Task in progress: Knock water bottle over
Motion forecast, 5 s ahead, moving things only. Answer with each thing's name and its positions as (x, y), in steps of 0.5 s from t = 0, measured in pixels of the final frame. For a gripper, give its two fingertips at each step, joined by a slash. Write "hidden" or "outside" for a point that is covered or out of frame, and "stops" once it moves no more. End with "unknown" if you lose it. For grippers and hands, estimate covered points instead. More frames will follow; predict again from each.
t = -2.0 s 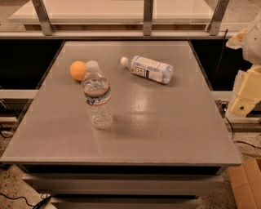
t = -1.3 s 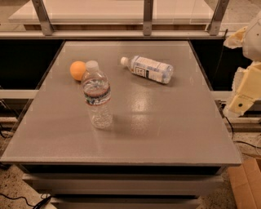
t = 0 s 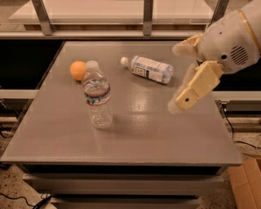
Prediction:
robot gripper with yellow fingers: (171, 109)/(173, 50) (152, 112)/(161, 58) (132, 114)/(149, 67) (126, 118)/(142, 72) (119, 124)/(134, 78) (114, 127)/(130, 78) (108, 129)/(125, 77) (101, 127)/(119, 76) (96, 119)/(110, 78) (91, 111)/(102, 79) (92, 106)/(100, 79)

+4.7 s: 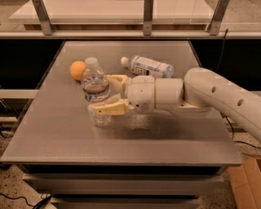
clear water bottle with red-edged label: (97, 92) (98, 89) (100, 87) (100, 85) (97, 87) (90, 91) (89, 98) (91, 103) (92, 108) (91, 112) (91, 114)
robot gripper with yellow fingers: (90, 108)/(99, 80) (93, 105)/(100, 79) (96, 101)/(101, 77) (98, 99)/(100, 77) (98, 100)/(98, 78) (94, 104)/(94, 82) (95, 110)/(94, 87) (96, 115)/(96, 93) (96, 119)/(95, 99) (95, 123)/(94, 103) (94, 125)/(93, 105)

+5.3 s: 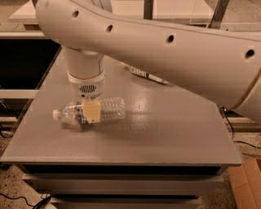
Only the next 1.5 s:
clear water bottle with red-edged label: (90, 111) (91, 108) (93, 97) (93, 101)
robot gripper with yellow fingers: (93, 123)/(92, 103) (93, 127)/(92, 97) (93, 139)/(93, 80) (92, 139)/(93, 80)

